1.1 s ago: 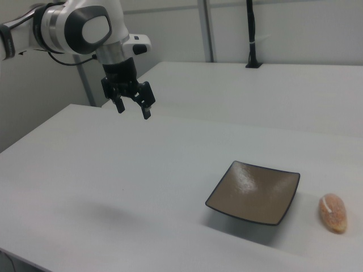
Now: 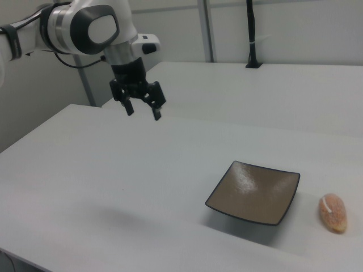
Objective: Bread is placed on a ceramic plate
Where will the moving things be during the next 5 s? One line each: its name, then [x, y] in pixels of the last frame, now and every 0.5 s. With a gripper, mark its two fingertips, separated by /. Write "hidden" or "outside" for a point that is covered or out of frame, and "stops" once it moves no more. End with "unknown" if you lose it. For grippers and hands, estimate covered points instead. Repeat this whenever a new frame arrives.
bread roll: [333, 213] [333, 213] [333, 213] [333, 213] [333, 213] [333, 213] [334, 214] [335, 213] [332, 195] [326, 178] [289, 180]
gripper: [157, 119]/[132, 114] [208, 125]/[177, 127] [261, 141]/[228, 148] [313, 173]/[278, 184] [336, 187]/[304, 203] [345, 198]/[315, 215] [348, 201]/[319, 219] [347, 210]/[331, 220] [349, 205]/[334, 213] [339, 175]/[323, 182] [295, 178]/[278, 181]

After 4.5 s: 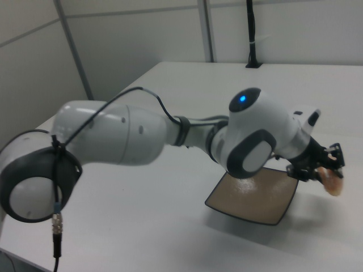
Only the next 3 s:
bread roll: [329, 177] [292, 179] [256, 182] [249, 188] [248, 191] stops
gripper: [342, 176]/[326, 182] [300, 178]/[282, 181] [264, 181]/[245, 184] [267, 182]/[237, 186] [269, 166]/[238, 168] [226, 121]/[197, 118] [173, 115]/[147, 109]

